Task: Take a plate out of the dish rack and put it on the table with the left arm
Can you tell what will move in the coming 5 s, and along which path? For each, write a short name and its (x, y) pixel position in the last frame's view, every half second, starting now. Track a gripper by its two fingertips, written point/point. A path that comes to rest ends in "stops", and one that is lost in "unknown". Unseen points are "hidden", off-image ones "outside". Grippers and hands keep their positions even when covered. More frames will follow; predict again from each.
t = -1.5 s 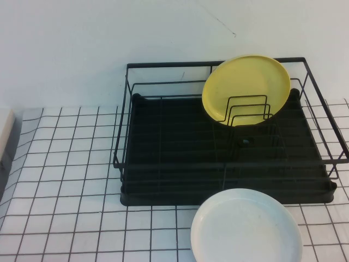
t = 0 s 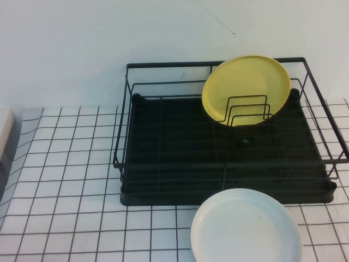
robot's left gripper: outside outside outside outside outside outside outside outside outside (63, 66)/(63, 66) (168, 30)/(190, 47)

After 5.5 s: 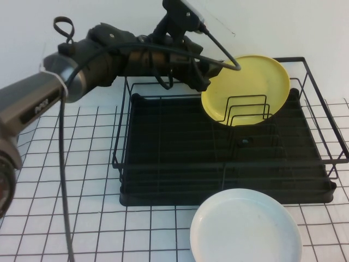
yellow plate: (246, 90) (246, 90) (245, 90) (249, 65) (245, 70) (235, 94) (226, 119) (238, 184) (238, 214) (242, 226) (245, 230)
robot's left gripper: (203, 54)/(219, 69) (203, 63)/(217, 78) (204, 74)/(213, 83) (213, 71)/(215, 73) (203, 12)/(205, 14) outside (161, 82)/(164, 83) (178, 192)/(180, 193) (186, 227)/(188, 227) (194, 232)/(198, 232) (197, 224)/(212, 225)

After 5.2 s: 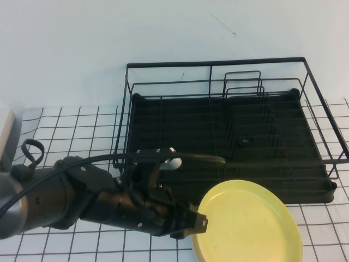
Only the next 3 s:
robot's left gripper: (198, 224)/(205, 225) (179, 221)/(206, 231) (182, 180)/(183, 180) (167, 134)/(167, 134) outside (13, 243)/(13, 243) outside

